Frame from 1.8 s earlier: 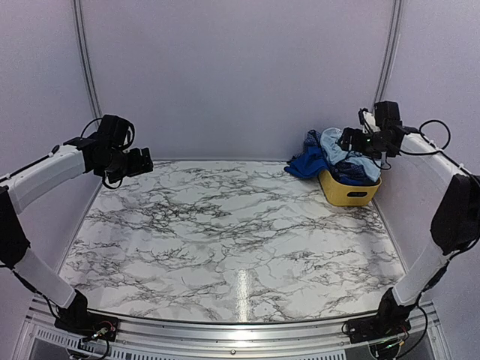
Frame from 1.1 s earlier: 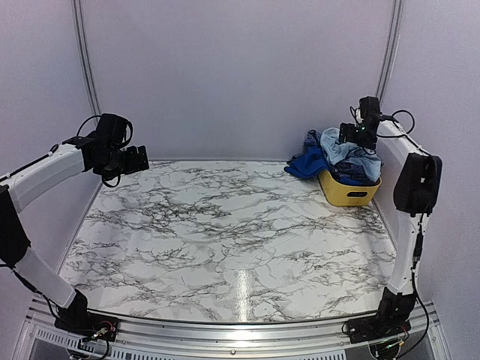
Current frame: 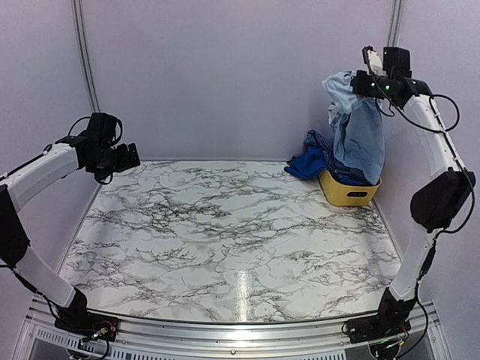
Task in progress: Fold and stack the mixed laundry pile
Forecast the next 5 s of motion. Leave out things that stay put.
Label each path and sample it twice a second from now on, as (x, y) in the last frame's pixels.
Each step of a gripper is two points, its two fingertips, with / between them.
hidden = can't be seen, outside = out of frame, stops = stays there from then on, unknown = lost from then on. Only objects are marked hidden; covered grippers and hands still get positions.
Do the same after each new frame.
light blue printed T-shirt: (356, 127) (274, 101) (239, 206) (232, 229) (232, 229) (230, 230) (226, 229) (220, 228) (215, 229) (210, 230) (209, 229)
robot's left gripper: (112, 170)/(138, 160) (108, 167)/(132, 153) (112, 173)/(136, 161) (155, 223)/(175, 223) (171, 251)/(181, 251) (167, 223)/(177, 220) (175, 243)/(176, 243) (153, 210)/(153, 210) (147, 217)/(147, 217) (147, 213)/(163, 208) (153, 243)/(167, 241)
robot's right gripper: (351, 83)/(351, 84) (284, 47)/(284, 47) (283, 162)/(298, 169) (260, 218)/(277, 214) (264, 232)/(279, 226) (268, 229)/(268, 229) (262, 225)/(262, 225) (280, 214)/(288, 212) (275, 211)/(287, 208) (276, 238)/(291, 233) (260, 241)/(276, 235)

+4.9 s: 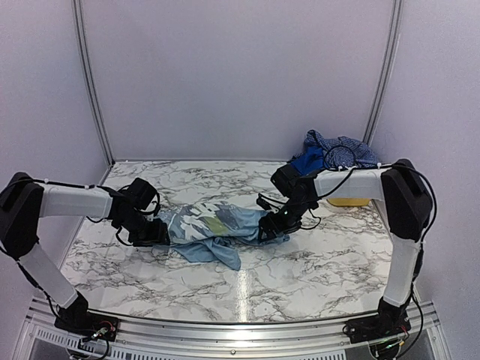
light blue printed T-shirt: (210, 230) (202, 224) (208, 224) (213, 224) (218, 223) (216, 221) (213, 223) (213, 223) (213, 223) (213, 223) (223, 220)
robot's left gripper: (153, 244)/(169, 242) (135, 205)/(137, 205) (163, 241)/(177, 241) (192, 250)/(202, 249) (154, 204)/(154, 204) (128, 181)/(128, 181) (143, 203)/(143, 203) (145, 204)/(145, 204) (145, 203)/(145, 203) (141, 213)/(141, 213) (137, 206)/(137, 206)
robot's right gripper: (260, 240)/(277, 235) (261, 234)/(261, 233) (252, 227)/(252, 227) (250, 223)/(250, 223) (280, 202)/(280, 202) (290, 202)/(293, 203) (262, 213)/(276, 207) (200, 247)/(211, 237) (202, 261)/(206, 256) (204, 205)/(204, 204) (272, 121)/(272, 121)

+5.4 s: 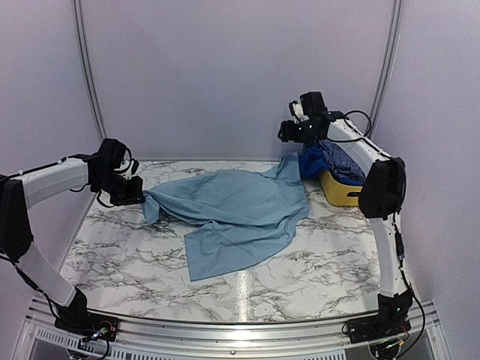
light blue printed T-shirt: (235, 212) (235, 212) (234, 214) (229, 218) (229, 215) (229, 214) (228, 213) (229, 212) (222, 199) (206, 172) (190, 146)
robot's left gripper: (143, 200)/(143, 200) (142, 203)/(142, 203) (142, 205)/(142, 205) (140, 215)/(140, 215) (133, 225)/(148, 222) (126, 257)/(141, 250) (128, 262)/(144, 251) (141, 251)/(142, 250) (129, 203)/(129, 203) (96, 100)/(96, 100) (58, 50)/(58, 50)
robot's right gripper: (278, 136)/(294, 137) (202, 221)/(216, 212) (199, 274)/(212, 260) (232, 285)/(232, 285) (277, 233)/(277, 233) (276, 258)/(294, 253) (263, 265)/(281, 258) (295, 249)/(296, 248) (291, 207)/(292, 207) (306, 75)/(306, 75) (313, 55)/(313, 55)

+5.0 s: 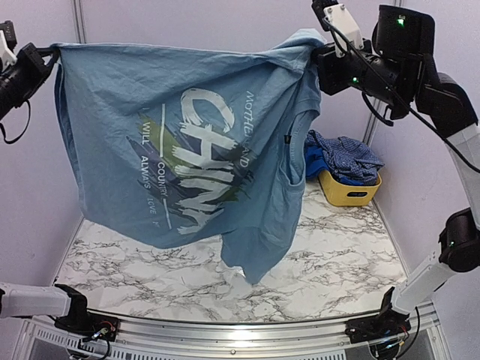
light blue printed T-shirt: (189, 144) (216, 139) (221, 127) (220, 158) (218, 202) (217, 218) (217, 218) (215, 220) stops
robot's left gripper: (60, 51)/(60, 51) (124, 76)/(124, 76) (120, 79)/(120, 79) (111, 185)/(121, 178) (102, 202)/(124, 186) (140, 212)/(158, 208) (145, 220)/(152, 220) (123, 230)/(123, 230) (92, 230)/(120, 219) (203, 238)/(216, 248) (257, 267)/(265, 276)
robot's right gripper: (314, 54)/(315, 54) (309, 69)/(309, 69) (310, 68)/(310, 68) (282, 200)/(297, 197) (271, 208)/(285, 206) (263, 212)/(276, 211) (269, 222)/(282, 221) (270, 221)/(282, 220) (274, 219)/(288, 219) (280, 218)/(293, 219) (281, 231)/(293, 232)

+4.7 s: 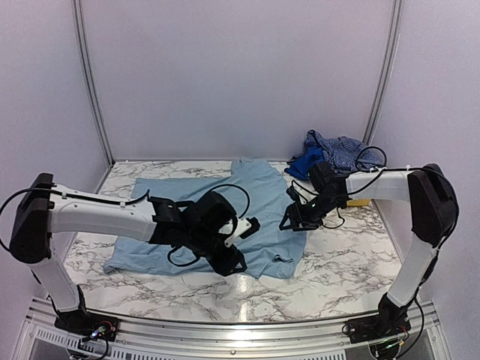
light blue printed T-shirt: (213, 221) (213, 221) (213, 224) (214, 228) (215, 230) (216, 231) (219, 232) (219, 232) (218, 231) (213, 226) (211, 225)
robot's left gripper: (235, 259)/(244, 269) (259, 272)/(266, 280) (252, 293)/(252, 293) (217, 315)/(217, 315) (230, 274)/(243, 291) (149, 226)/(177, 220) (110, 220)/(133, 208) (147, 181)/(155, 178) (146, 182)/(153, 179) (143, 175)/(151, 169) (119, 175)/(133, 165)
robot's right gripper: (281, 227)/(293, 229) (281, 233)/(292, 234) (279, 233)/(290, 234) (280, 233)/(291, 234) (282, 225)/(294, 224) (277, 259)/(290, 257) (289, 245)/(303, 242) (246, 253)/(259, 247) (263, 272)/(279, 267) (273, 244)/(291, 242) (279, 236)/(295, 236)

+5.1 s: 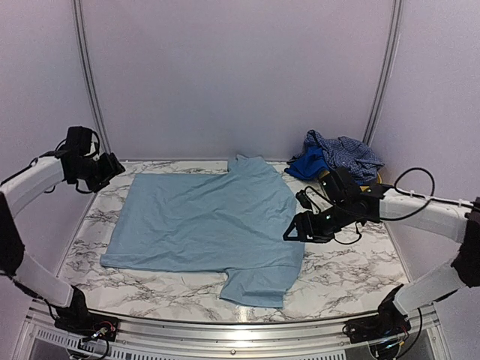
light blue printed T-shirt: (211, 225) (211, 225) (211, 225) (211, 225) (211, 225) (212, 225) (212, 225) (213, 226) (213, 222) (213, 218) (214, 214)
robot's left gripper: (110, 182)/(125, 170) (100, 236)/(114, 217) (98, 251)/(111, 227) (96, 275)/(107, 256) (96, 274)/(105, 262) (100, 269)/(107, 261) (103, 267)/(103, 267) (103, 256)/(103, 256) (106, 246)/(106, 246) (107, 236)/(107, 236) (110, 219)/(110, 219)
robot's right gripper: (283, 238)/(299, 240) (285, 282)/(300, 289) (280, 284)/(290, 293) (277, 287)/(278, 287) (281, 284)/(281, 284) (282, 284)/(282, 284) (283, 278)/(283, 278) (290, 269)/(290, 269) (291, 253)/(291, 253) (293, 239)/(293, 239) (288, 225)/(288, 225)

